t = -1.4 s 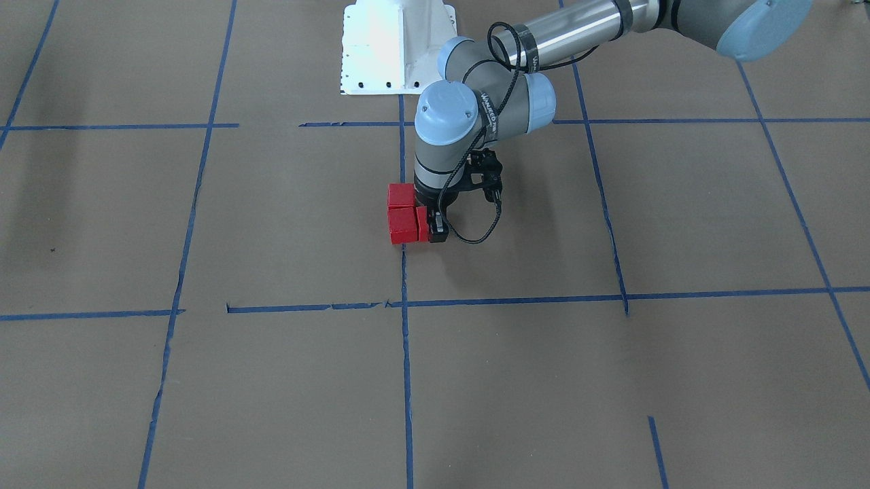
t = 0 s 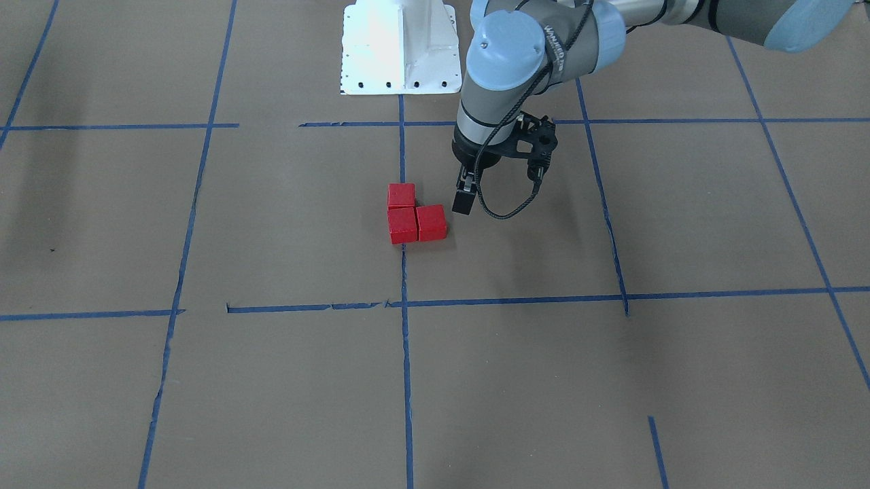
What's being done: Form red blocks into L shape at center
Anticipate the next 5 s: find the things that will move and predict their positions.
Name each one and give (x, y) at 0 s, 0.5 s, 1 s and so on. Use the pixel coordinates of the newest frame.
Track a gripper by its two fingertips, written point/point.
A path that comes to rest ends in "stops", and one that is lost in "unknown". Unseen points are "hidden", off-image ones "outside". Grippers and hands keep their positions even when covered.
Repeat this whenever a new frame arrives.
robot's left gripper: (472, 168)/(461, 211) (569, 175)/(536, 206) (725, 182)/(673, 188) outside/(837, 149) outside stops

